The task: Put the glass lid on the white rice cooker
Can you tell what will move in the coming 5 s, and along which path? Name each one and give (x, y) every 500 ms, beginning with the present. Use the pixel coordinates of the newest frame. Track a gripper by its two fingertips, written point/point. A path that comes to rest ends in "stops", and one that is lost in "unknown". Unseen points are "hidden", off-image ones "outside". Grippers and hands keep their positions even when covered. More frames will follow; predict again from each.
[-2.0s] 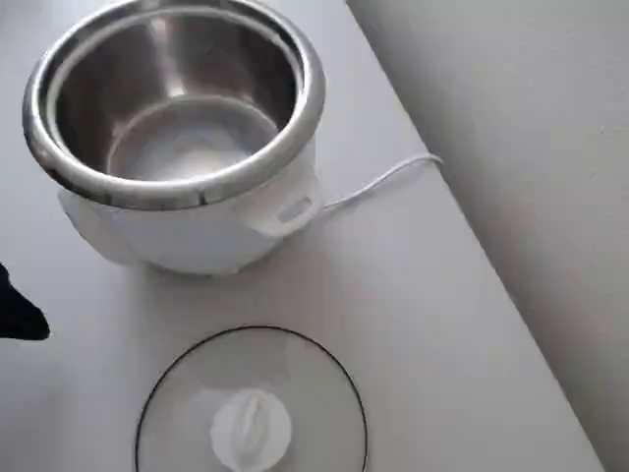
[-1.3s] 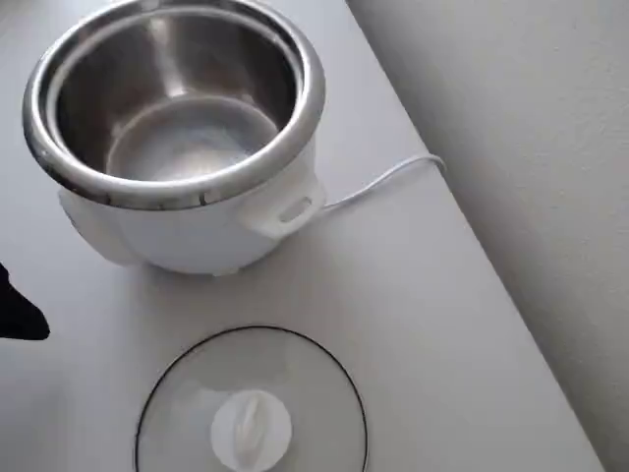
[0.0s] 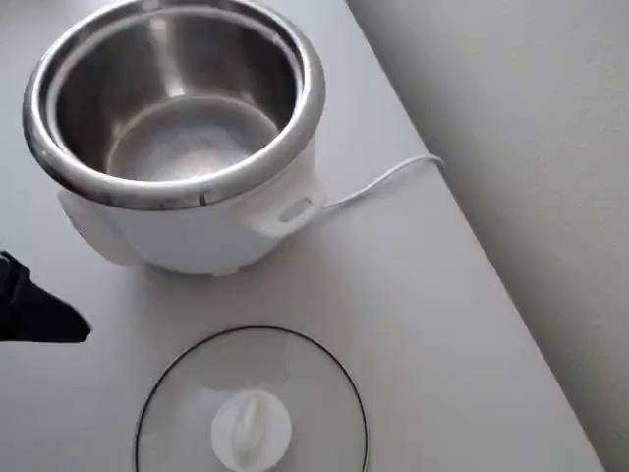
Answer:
glass lid with white handle: (252, 441) (252, 441) (251, 440) (250, 440) (248, 440) (243, 441) (231, 443) (220, 446) (165, 332) (100, 189) (71, 97)
black robot gripper: (89, 329)/(85, 338) (145, 340)/(134, 359) (190, 357)/(176, 379) (217, 385)/(204, 399) (244, 412)/(233, 419) (257, 428)/(247, 431) (249, 427)/(240, 431) (240, 426)/(233, 430) (186, 284)/(182, 290) (120, 106)/(121, 116) (92, 0)/(94, 9)

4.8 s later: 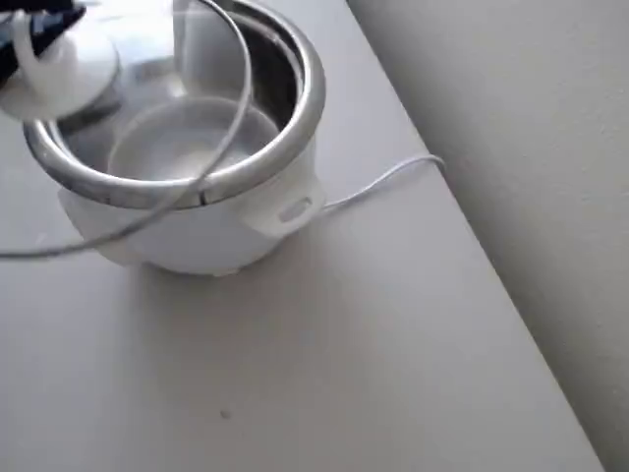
glass lid with white handle: (61, 103) (85, 87) (109, 71) (134, 67) (159, 67) (168, 82) (174, 91) stops
black robot gripper: (81, 0)/(84, 11) (109, 0)/(111, 6) (138, 0)/(138, 1) (161, 0)/(160, 0) (183, 0)/(181, 0) (191, 9)/(194, 15) (178, 20)/(184, 36) (136, 33)/(142, 66) (102, 77)/(107, 115) (82, 167)/(84, 192) (61, 257)/(60, 268)

